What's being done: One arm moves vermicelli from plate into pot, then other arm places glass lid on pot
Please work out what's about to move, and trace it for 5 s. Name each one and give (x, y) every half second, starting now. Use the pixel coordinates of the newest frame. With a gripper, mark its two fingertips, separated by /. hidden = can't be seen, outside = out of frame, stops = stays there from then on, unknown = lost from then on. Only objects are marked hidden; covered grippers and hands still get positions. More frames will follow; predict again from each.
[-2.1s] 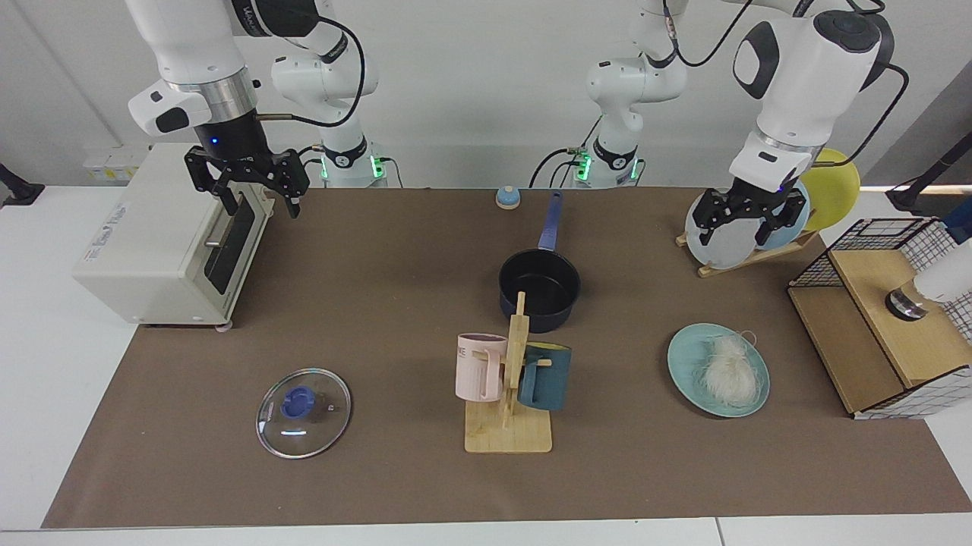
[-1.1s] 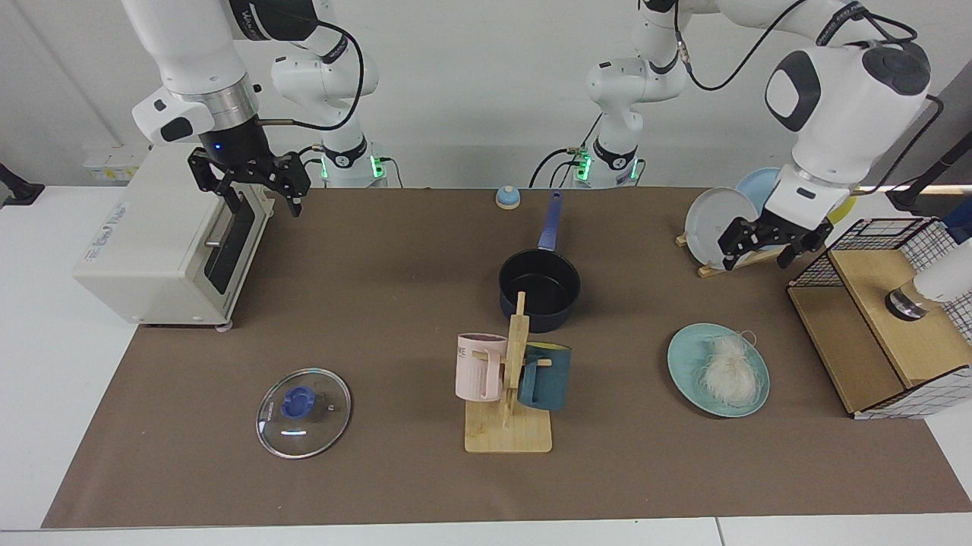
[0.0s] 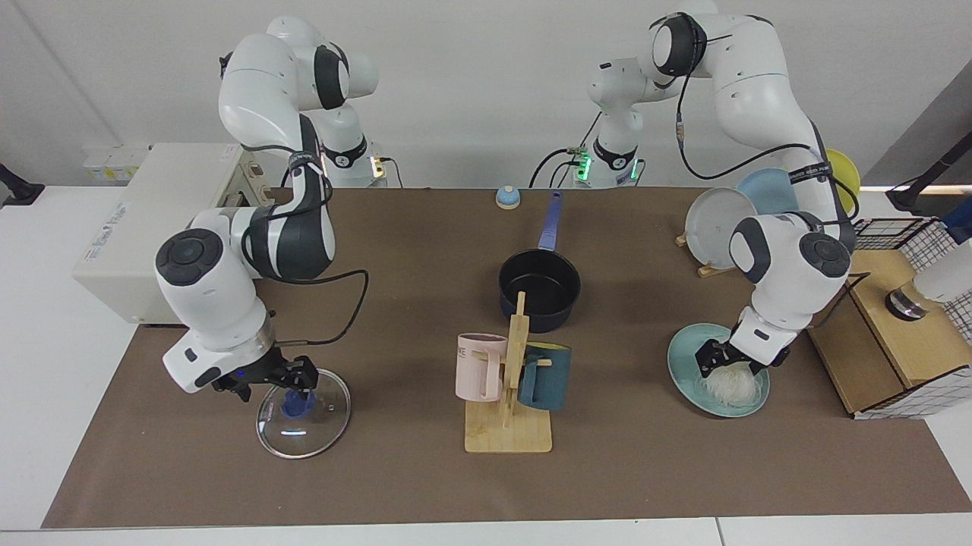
white vermicelli bundle: (731, 376) (731, 378) (728, 379) (707, 357) (639, 314) (573, 295) (538, 290) stops
glass lid with blue knob: (304, 413) (304, 413) (304, 413) (304, 413) (304, 413) (300, 405) (295, 391) (289, 296) (378, 229) (487, 230) (538, 263)
robot's left gripper: (706, 374)/(749, 373) (699, 374)/(741, 374) (709, 377)/(733, 378) (700, 359)/(720, 360) (624, 304)/(644, 303) (543, 286)/(562, 284) (525, 288)/(543, 287) (523, 284)/(563, 280) (590, 279)/(634, 276) (654, 270)/(702, 270) (730, 248)/(782, 249)
robot's right gripper: (250, 397)/(304, 395) (271, 411)/(321, 408) (271, 413)/(320, 410) (276, 411)/(325, 407) (277, 409)/(326, 405) (286, 409)/(318, 406) (273, 388)/(307, 385) (261, 288)/(297, 286) (355, 218)/(388, 219) (477, 219)/(507, 224) (527, 253)/(555, 258)

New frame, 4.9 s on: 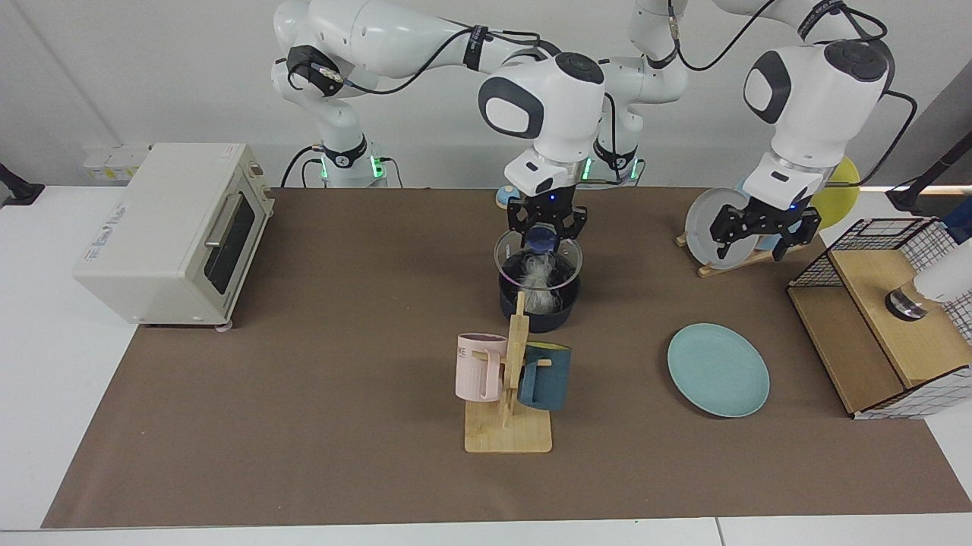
glass lid with blue knob: (538, 258) (539, 277) stops
robot's left gripper: (721, 256)/(772, 257) (731, 233)/(784, 235) (725, 230)/(777, 233) (717, 228)/(770, 232) stops
robot's right gripper: (523, 245)/(552, 249) (527, 267)/(555, 270) (522, 273)/(549, 277) (523, 272)/(550, 275) (523, 271)/(551, 274) (526, 269)/(553, 272) (528, 268)/(555, 271) (527, 269)/(554, 272) (526, 270)/(553, 273) (526, 271)/(557, 274) (521, 266)/(563, 271)

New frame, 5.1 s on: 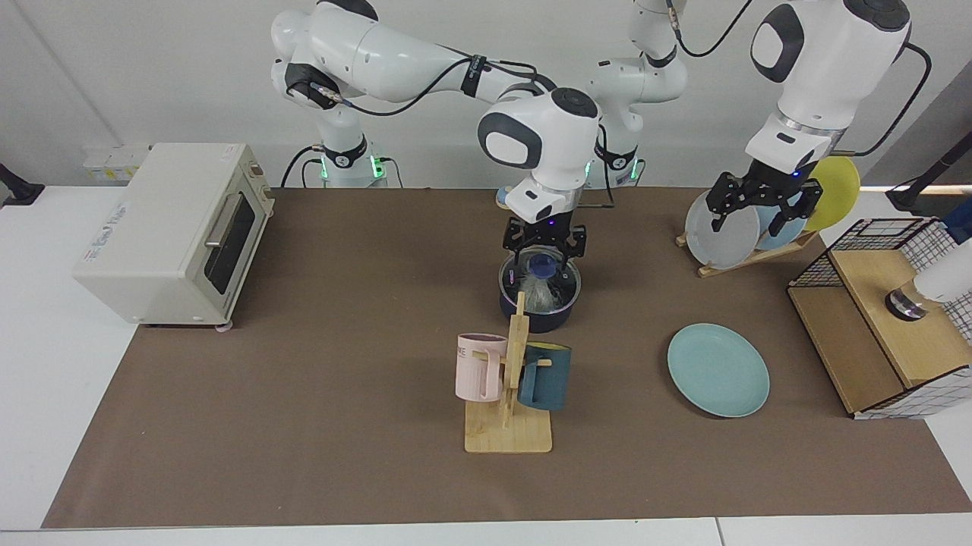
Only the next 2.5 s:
robot's right gripper: (517, 262)/(560, 267) (442, 225)/(492, 236) (295, 200)/(350, 209) (260, 210)/(314, 216) stops

